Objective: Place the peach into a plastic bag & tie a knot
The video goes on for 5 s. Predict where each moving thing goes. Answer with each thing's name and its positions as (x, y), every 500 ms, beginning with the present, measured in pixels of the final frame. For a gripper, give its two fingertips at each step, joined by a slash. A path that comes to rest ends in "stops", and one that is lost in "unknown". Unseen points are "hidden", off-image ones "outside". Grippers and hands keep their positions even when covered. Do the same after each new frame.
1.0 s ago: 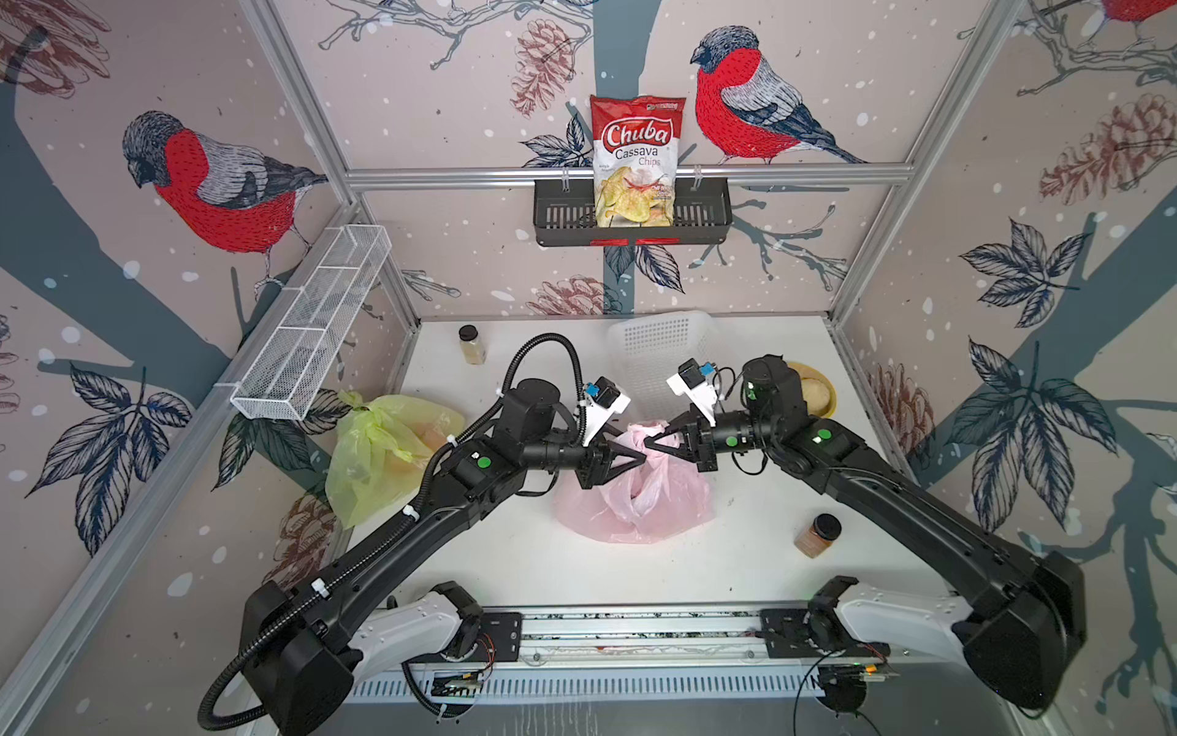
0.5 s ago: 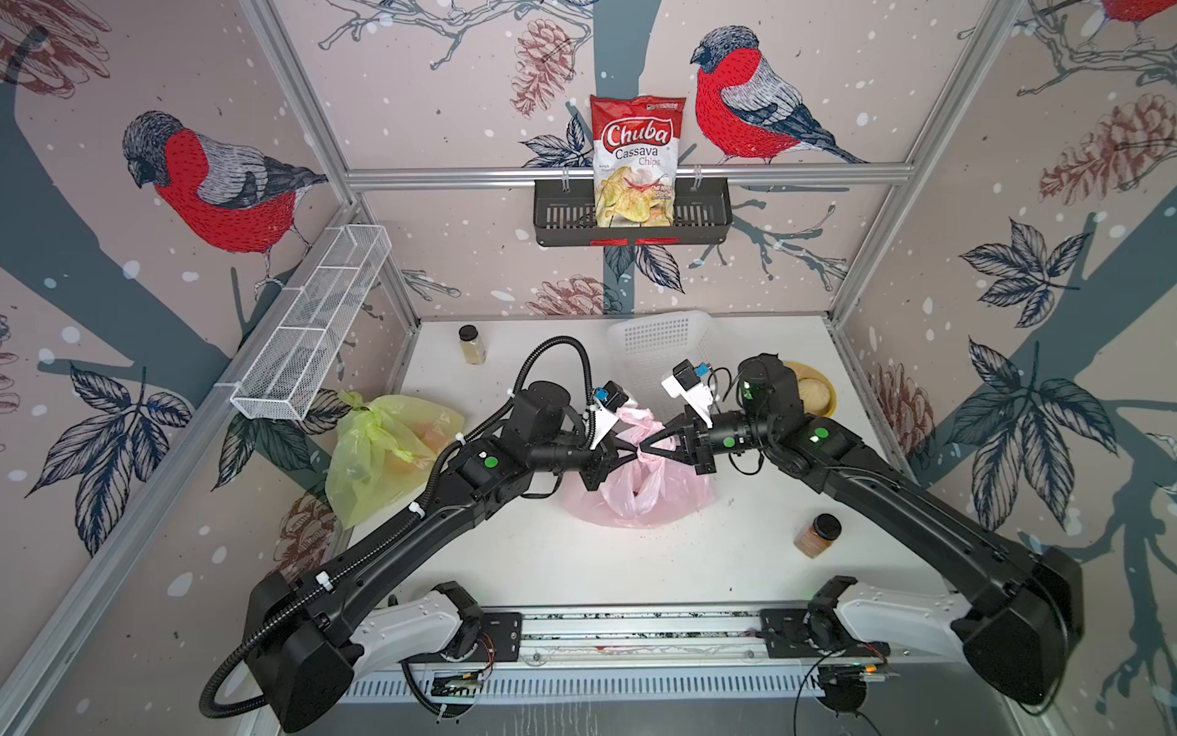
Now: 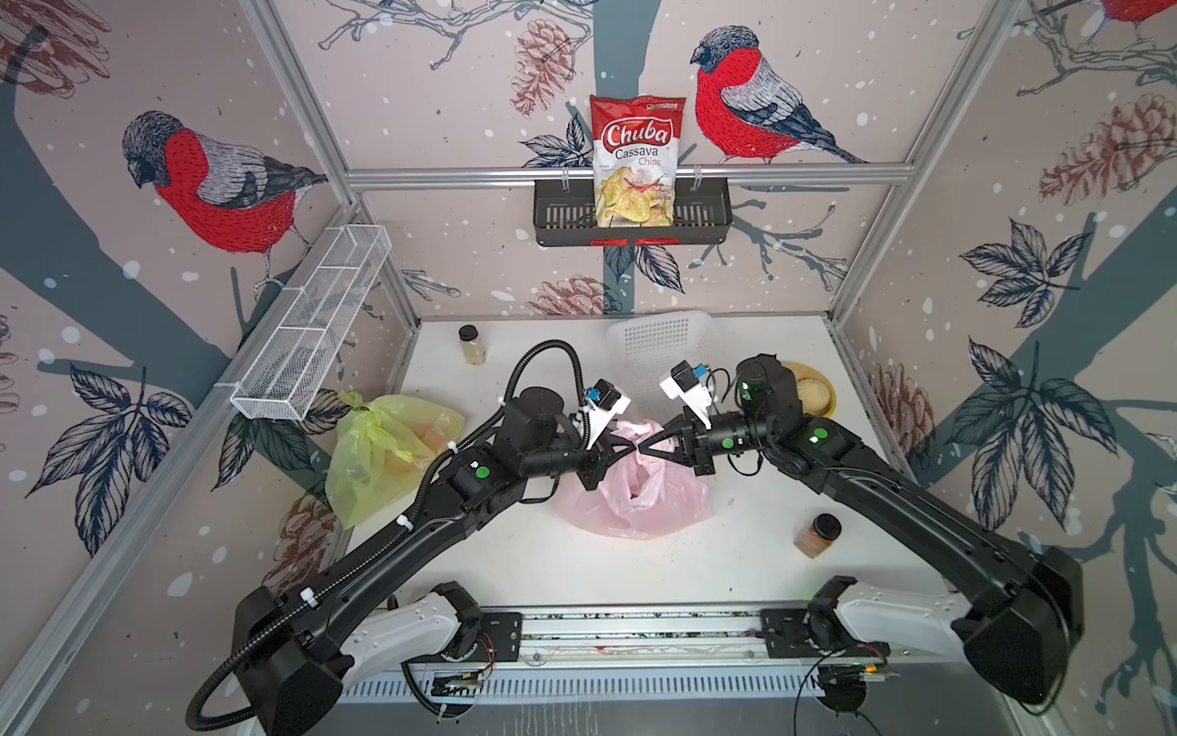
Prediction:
pink plastic bag: (636, 484) (615, 482) (622, 476) (623, 473) (609, 474) (590, 476) (581, 478) (577, 478) (579, 480) (581, 482) (587, 491)
robot's left gripper: (635, 444)/(635, 444) (620, 438)/(620, 438) (632, 452)/(632, 452) (639, 453)/(639, 453) (624, 443)/(638, 461) (595, 432)/(610, 453) (606, 426)/(613, 434) (597, 421)/(602, 428) (600, 419)/(604, 427) (597, 415)/(598, 416) (578, 425)/(578, 425)
robot's right gripper: (640, 448)/(640, 447) (638, 445)/(638, 445) (630, 424)/(630, 423) (609, 422)/(610, 422) (603, 411)/(602, 410) (604, 403)/(604, 403) (600, 406)/(600, 406) (599, 407)/(599, 407) (597, 408)/(597, 408) (594, 408)/(594, 408) (610, 438)/(618, 427)

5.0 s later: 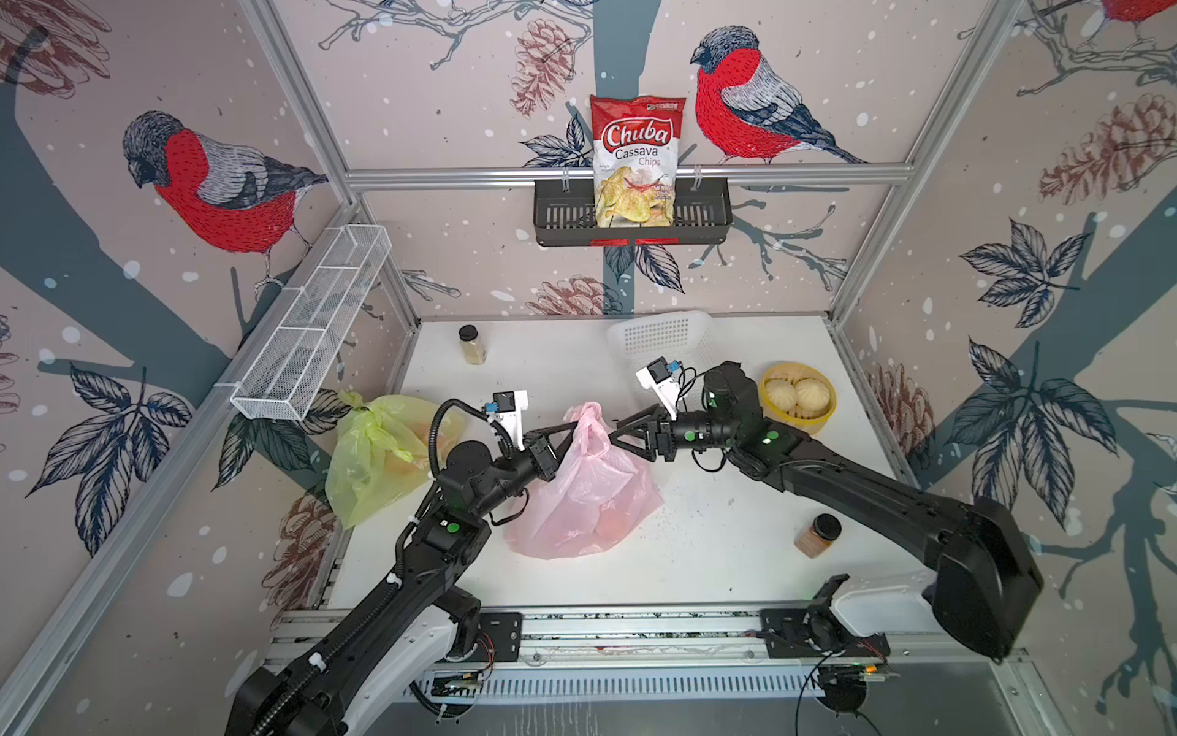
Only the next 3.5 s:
pink plastic bag: (587, 491) (583, 491) (578, 483) (572, 472) (565, 458) stops
robot's left gripper: (578, 425)/(578, 425) (577, 420)/(577, 420) (576, 413)/(577, 413) (548, 337)/(549, 337) (529, 343)/(552, 344) (471, 378)/(520, 373) (468, 427)/(513, 427) (450, 428)/(494, 423)
robot's right gripper: (610, 438)/(618, 427) (612, 452)/(623, 436) (599, 444)/(600, 444) (624, 462)/(624, 461) (640, 468)/(660, 455) (749, 380)/(796, 391) (798, 421)/(847, 437) (795, 410)/(842, 425)

